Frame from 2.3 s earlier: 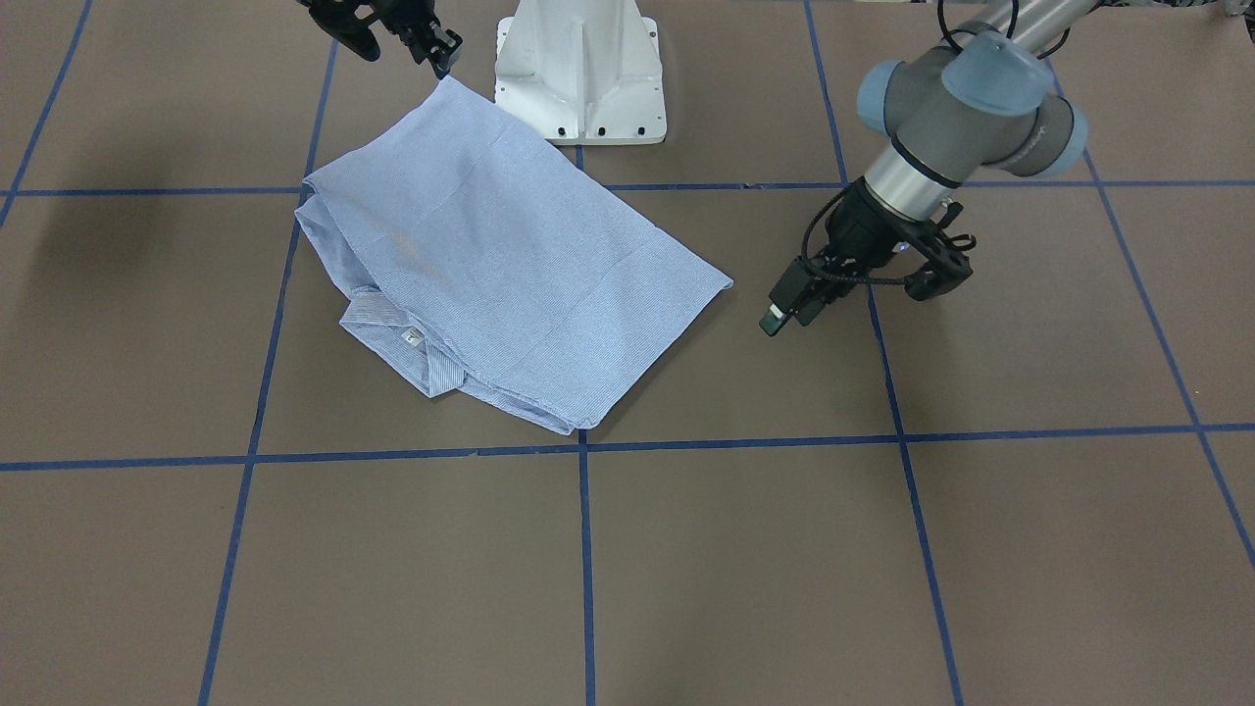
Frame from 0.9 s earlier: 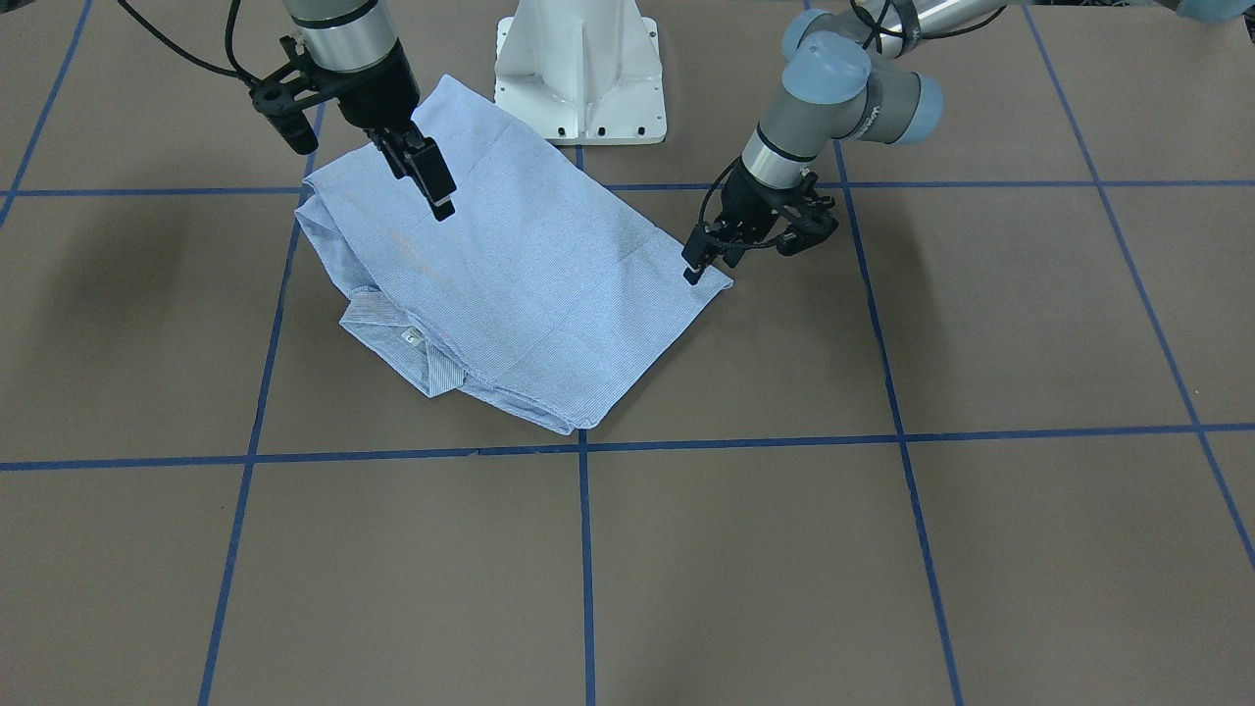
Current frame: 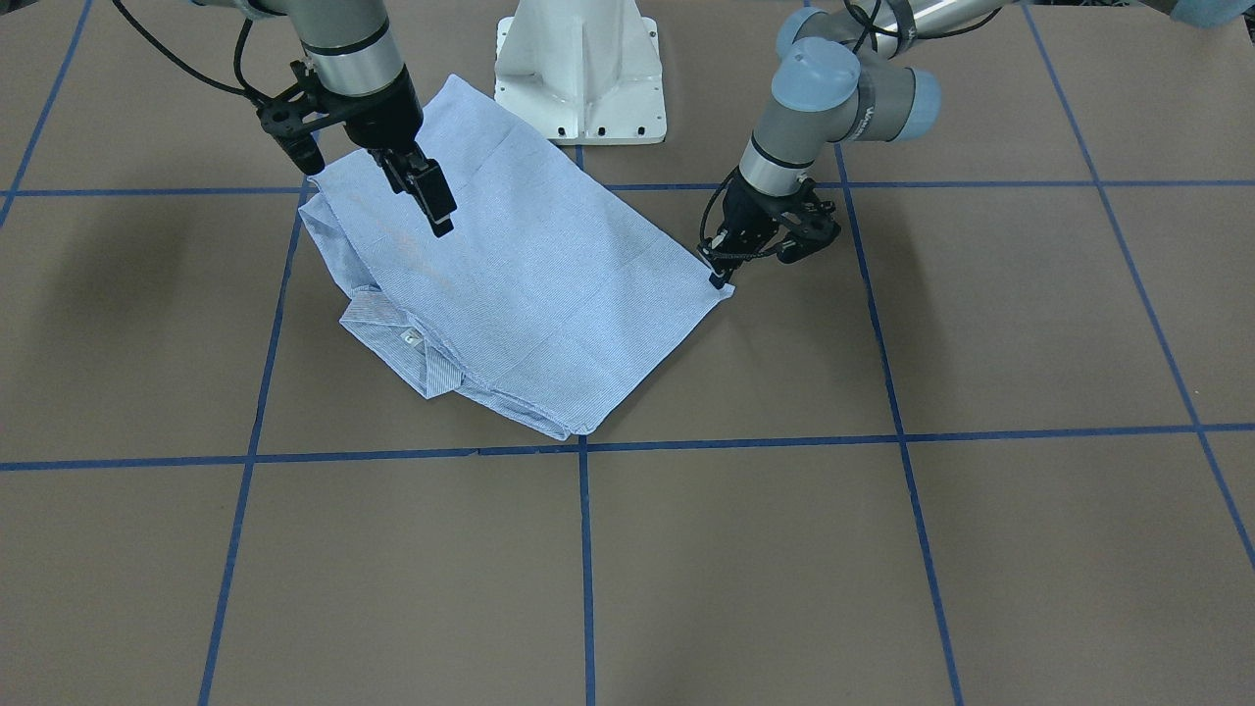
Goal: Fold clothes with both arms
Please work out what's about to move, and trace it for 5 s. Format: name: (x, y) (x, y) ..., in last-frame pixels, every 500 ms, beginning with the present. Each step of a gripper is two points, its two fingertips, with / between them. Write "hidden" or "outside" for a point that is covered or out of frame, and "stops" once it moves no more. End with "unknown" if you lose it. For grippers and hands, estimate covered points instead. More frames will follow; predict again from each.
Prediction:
light blue striped shirt: (504, 271) (529, 309) (554, 347) (577, 382) (577, 382) (577, 382) (577, 382) (577, 382) (577, 381) (574, 373) (570, 363)
robot's left gripper: (716, 287)/(716, 287) (735, 369)/(734, 369) (736, 517)/(735, 517) (749, 521)/(722, 530) (787, 460)/(731, 477) (790, 458)/(733, 475) (789, 457)/(733, 474) (790, 456)/(733, 474) (784, 445)/(729, 463) (731, 297)/(682, 309) (697, 200)/(656, 215)
robot's right gripper: (445, 233)/(406, 193) (444, 235)/(405, 195) (453, 231)/(413, 192) (494, 209)/(450, 178) (497, 211)/(452, 185) (509, 219)/(465, 194) (494, 230)/(468, 215) (491, 228)/(472, 216) (481, 215)/(480, 214) (475, 189)/(474, 188) (475, 184)/(474, 183)

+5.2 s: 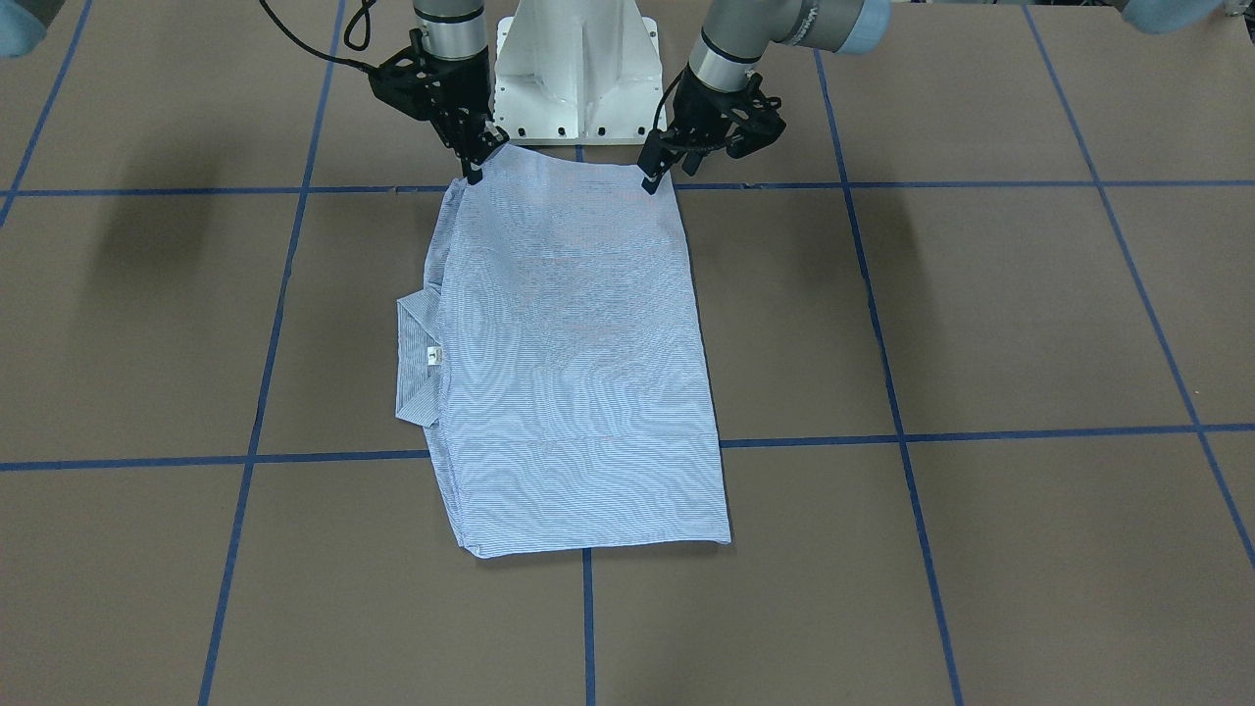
light blue striped shirt: (569, 359) (569, 359) (569, 359) (569, 358) (567, 351) (566, 343) (565, 356) (565, 392) (570, 410) (576, 422) (580, 429)
robot's left gripper: (685, 176)/(648, 192) (672, 159)/(639, 175) (665, 166)/(642, 177) (651, 167)/(651, 167) (647, 129)/(646, 129) (683, 158)/(682, 158) (695, 198)/(695, 198) (712, 273)/(711, 273) (722, 353)/(721, 353) (731, 437)/(731, 437) (768, 499)/(748, 515)
robot's right gripper: (474, 184)/(473, 183) (474, 184)/(473, 184) (474, 184)/(473, 184) (474, 183)/(473, 183) (457, 159)/(456, 158) (440, 171)/(439, 170) (432, 218)/(432, 217) (431, 303)/(430, 302) (451, 390)/(450, 389) (467, 457)/(466, 456) (467, 549)/(453, 534)

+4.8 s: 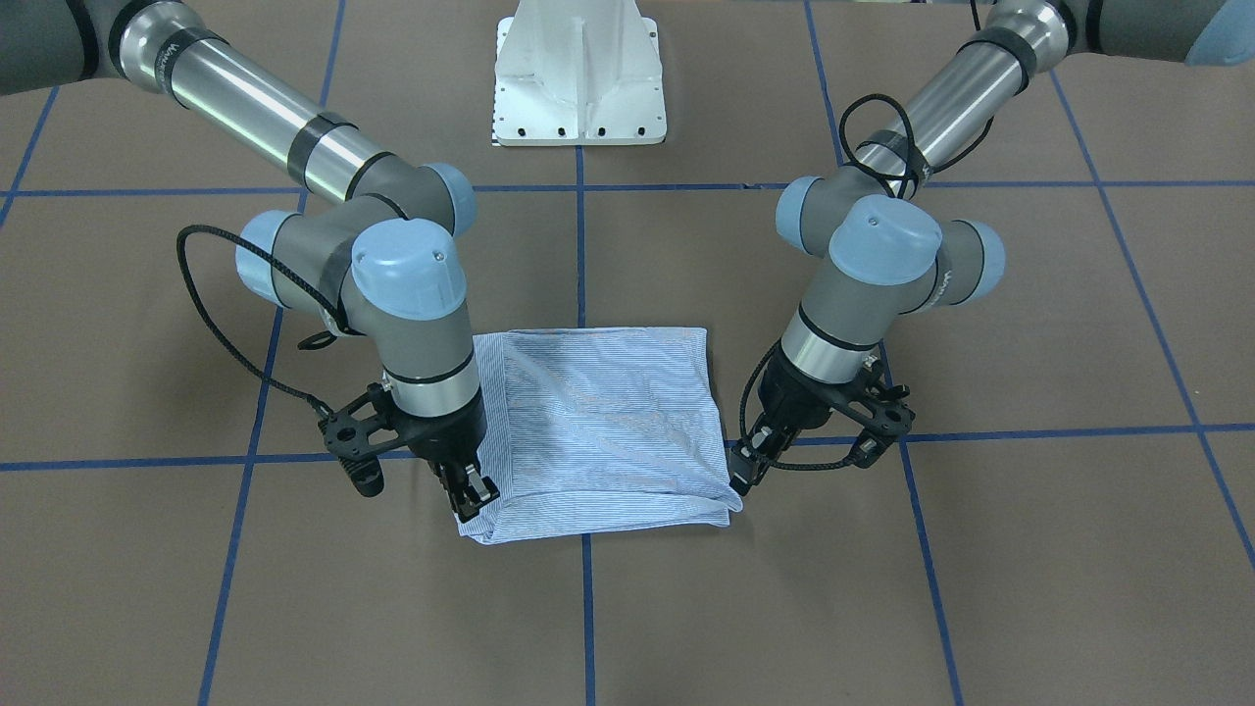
robot's left gripper: (745, 484)/(742, 487) (801, 503)/(759, 533) (885, 458)/(829, 469) (1091, 403)/(1016, 385) outside/(1238, 337) outside outside outside outside outside outside
robot's right gripper: (468, 516)/(464, 511) (437, 588)/(397, 553) (282, 575)/(217, 540) (49, 503)/outside outside outside outside outside outside outside outside

